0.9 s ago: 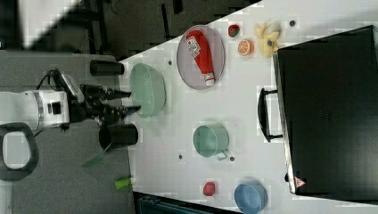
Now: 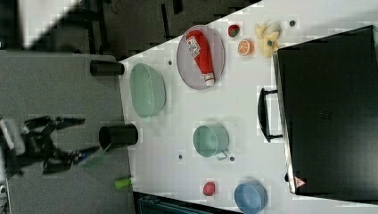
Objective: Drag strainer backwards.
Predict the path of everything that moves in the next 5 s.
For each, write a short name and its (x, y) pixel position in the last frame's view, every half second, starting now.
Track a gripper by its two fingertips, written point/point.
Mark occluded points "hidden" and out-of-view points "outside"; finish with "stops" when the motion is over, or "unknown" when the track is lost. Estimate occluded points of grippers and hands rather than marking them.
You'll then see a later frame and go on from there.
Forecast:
green oval strainer: (148, 90) (148, 90) (148, 90) (148, 90) (147, 94) (147, 98) (149, 104) (151, 112) (153, 120) (154, 130) (155, 140)
black robot gripper: (84, 121)/(99, 148) (101, 114)/(108, 138) (117, 106)/(118, 128) (132, 91)/(134, 110) (141, 94)/(142, 113) (149, 98)/(150, 117) (154, 106)/(154, 126) (156, 115)/(155, 135) (158, 125)/(157, 144) (158, 135)/(157, 155) (158, 146)/(158, 166)

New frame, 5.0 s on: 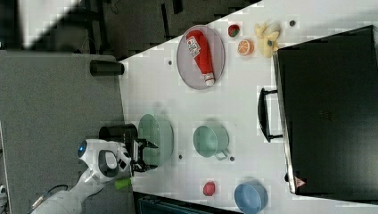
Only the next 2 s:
green oval strainer: (155, 141) (155, 150) (156, 153) stops
black robot gripper: (158, 147)/(158, 167) (160, 155)/(159, 175) (147, 144)/(148, 166) (128, 126)/(132, 151) (118, 117)/(124, 142)

